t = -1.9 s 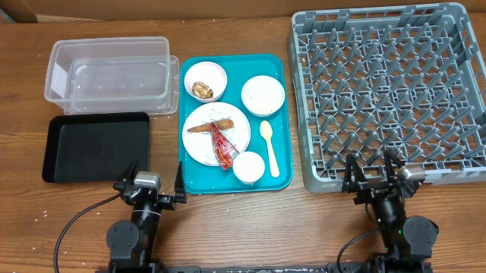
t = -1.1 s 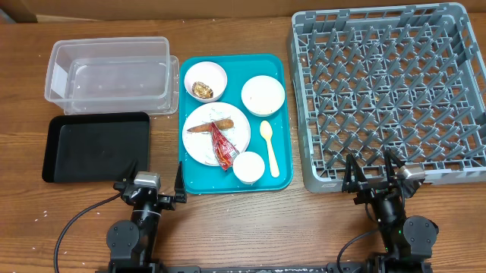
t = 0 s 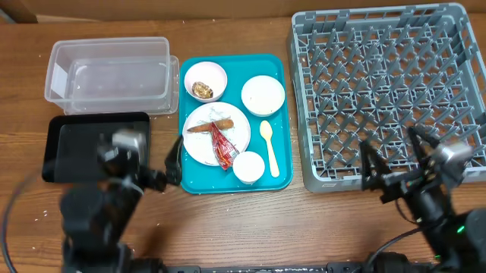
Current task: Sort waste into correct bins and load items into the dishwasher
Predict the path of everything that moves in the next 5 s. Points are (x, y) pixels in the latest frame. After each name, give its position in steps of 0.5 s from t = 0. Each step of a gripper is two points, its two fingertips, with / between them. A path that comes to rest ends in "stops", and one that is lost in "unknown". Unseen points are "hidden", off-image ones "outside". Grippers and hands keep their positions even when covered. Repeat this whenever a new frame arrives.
red wrapper: (223, 147) (223, 147) (223, 147) (223, 147) (223, 148) (222, 153) (218, 121) (154, 77) (151, 81) (147, 84) (144, 86)
white paper napkin: (215, 134) (215, 134) (215, 134) (215, 134) (216, 138) (220, 143) (212, 115) (146, 73) (137, 75) (129, 77) (122, 79)
robot's left gripper: (135, 123)/(181, 135) (180, 101)/(219, 108) (194, 134)/(230, 129) (198, 138)/(233, 132) (216, 139)/(232, 137) (220, 144)/(220, 144) (217, 107)/(217, 107) (141, 54)/(141, 54) (108, 65)/(124, 49) (101, 34)/(135, 15) (189, 71)/(223, 76)
robot's right gripper: (359, 137)/(408, 121) (358, 100)/(403, 93) (349, 102)/(389, 100) (348, 104)/(387, 103) (348, 104)/(387, 103) (348, 104)/(387, 103) (348, 101)/(388, 100) (348, 101)/(388, 100) (348, 102)/(388, 100) (348, 102)/(388, 101) (348, 107)/(387, 106)

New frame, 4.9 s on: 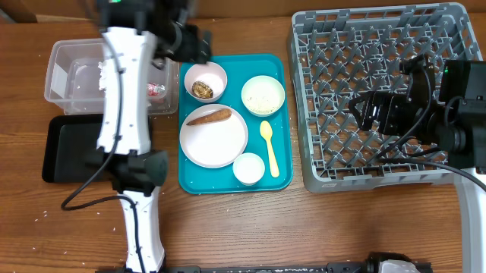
carrot: (210, 117) (210, 117) (210, 117) (210, 117) (209, 107) (208, 98) (192, 88) (133, 120) (96, 148) (115, 155) (120, 132)
robot's left gripper: (177, 57)/(212, 60) (205, 106)/(230, 119) (208, 103)/(226, 119) (208, 109)/(223, 123) (211, 121)/(219, 129) (215, 120)/(219, 123) (198, 62)/(203, 64) (89, 103)/(96, 101) (92, 146)/(96, 142) (110, 162)/(111, 152) (83, 122)/(93, 87)

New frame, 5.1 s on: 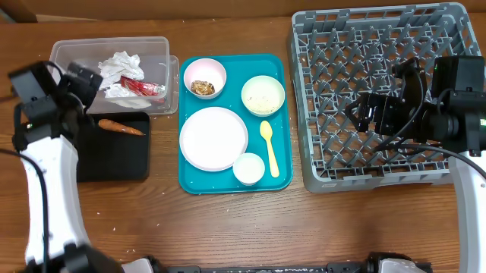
white cup: (248, 169) (248, 169) (249, 169) (251, 169) (252, 166) (265, 118) (262, 100) (260, 98) (266, 85) (272, 72) (306, 103)
robot's left gripper: (78, 106)/(94, 73) (185, 107)/(206, 110) (234, 146)/(248, 150) (234, 157)/(243, 161) (240, 162)/(240, 162) (247, 113)/(247, 113) (250, 101)/(250, 101) (250, 99)/(250, 99) (249, 90)/(249, 89) (250, 91)/(249, 87) (243, 82)/(245, 80)
robot's right gripper: (345, 112)/(383, 113) (345, 112)/(383, 113) (345, 112)/(383, 113) (345, 112)/(383, 113) (345, 112)/(383, 114) (330, 97)/(361, 95) (269, 98)/(287, 82) (260, 99)/(276, 87) (254, 96)/(265, 84) (271, 82)/(283, 73) (343, 97)/(367, 101)

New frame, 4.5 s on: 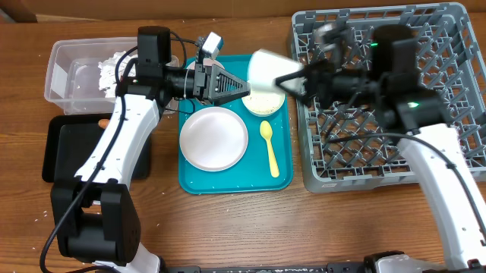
white cup: (272, 72) (306, 103) (340, 133) (358, 155) (352, 164) stops
robot's left gripper: (250, 91)/(249, 87) (243, 82)/(245, 80) (210, 109)/(225, 105) (193, 112)/(212, 110) (191, 112)/(211, 110) (204, 99)/(228, 103) (245, 96)/(264, 111) (266, 103)/(278, 120) (268, 111)/(273, 118) (270, 112)/(270, 112) (267, 111)/(268, 111)
robot's right gripper: (271, 82)/(283, 73) (343, 97)/(367, 101) (355, 135)/(382, 140) (351, 147)/(378, 153) (348, 141)/(380, 147) (336, 106)/(371, 110) (329, 107)/(364, 109) stops

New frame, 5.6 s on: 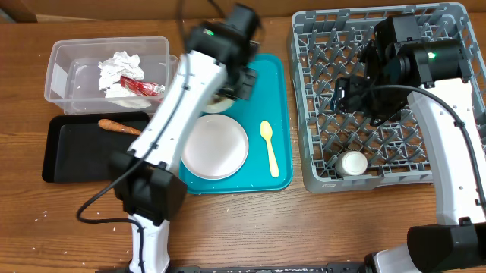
white bowl: (215, 93) (137, 100) (105, 131) (103, 140) (96, 139) (106, 116) (129, 84) (153, 52) hidden (250, 92) hidden
white rice: (215, 96) (135, 104) (100, 138) (98, 156) (95, 163) stops
robot's left gripper: (232, 94)/(233, 94) (159, 93)/(160, 93) (117, 118)/(117, 118) (107, 136)/(107, 135) (83, 129)/(83, 129) (80, 126)/(80, 126) (80, 125)/(80, 125) (123, 61)/(123, 61) (264, 83)/(264, 83) (265, 108)/(265, 109) (256, 103)/(267, 117)

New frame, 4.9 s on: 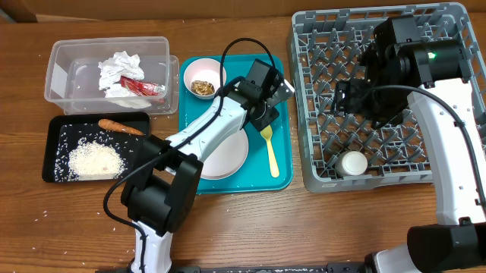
pink bowl: (205, 79) (205, 79) hidden hidden (201, 79) (142, 98) (130, 111) (119, 125) (101, 136) (118, 127) (188, 65)
brown food scrap: (202, 88) hidden hidden hidden (197, 85) (131, 100) hidden hidden hidden (109, 149) (109, 149)
robot's left gripper: (259, 104)/(269, 116) (231, 60)/(249, 69) (218, 77)/(234, 79) (225, 82)/(225, 82) (219, 76)/(220, 76) (164, 93)/(164, 93) (137, 129)/(137, 129) (125, 122)/(125, 122) (93, 125)/(93, 125) (109, 115)/(109, 115) (202, 68)/(202, 68)

